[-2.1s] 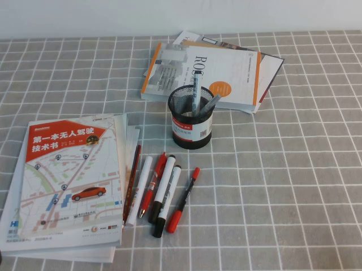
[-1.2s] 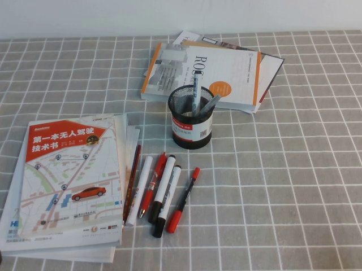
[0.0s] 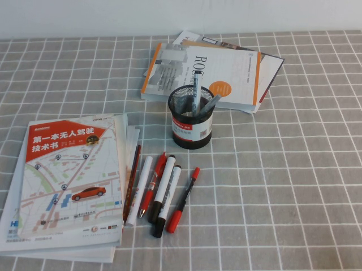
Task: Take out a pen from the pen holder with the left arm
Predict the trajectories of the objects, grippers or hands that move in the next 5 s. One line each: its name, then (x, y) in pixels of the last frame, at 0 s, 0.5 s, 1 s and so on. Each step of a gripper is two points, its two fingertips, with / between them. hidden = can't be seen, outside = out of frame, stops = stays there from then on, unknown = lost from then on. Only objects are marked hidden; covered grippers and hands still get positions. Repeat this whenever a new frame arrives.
white marker with black cap: (196, 106) (196, 106) (196, 106) (196, 106) (196, 106) (196, 106) (195, 106) (177, 99) (148, 89) (194, 153) (206, 187)
black robot gripper: outside outside (62, 145)/(60, 118) (144, 78)/(145, 58) (194, 72)/(202, 64) (202, 79)/(214, 69) (201, 80)/(210, 74) (189, 71)/(196, 68) (168, 58)/(176, 56) (220, 121)/(228, 122) (218, 154)/(228, 157)

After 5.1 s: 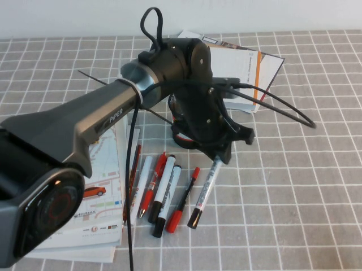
white marker with black cap: (206, 191) (208, 190) (206, 193) (210, 194) (214, 195) stops
black robot gripper: (214, 158)/(224, 161) (207, 158)/(218, 160) (202, 163)/(214, 163) (190, 115)/(206, 116) (177, 67)/(198, 69) (171, 104)/(202, 115) (146, 162)/(181, 178) (108, 180)/(143, 195) (88, 175)/(124, 192) outside outside

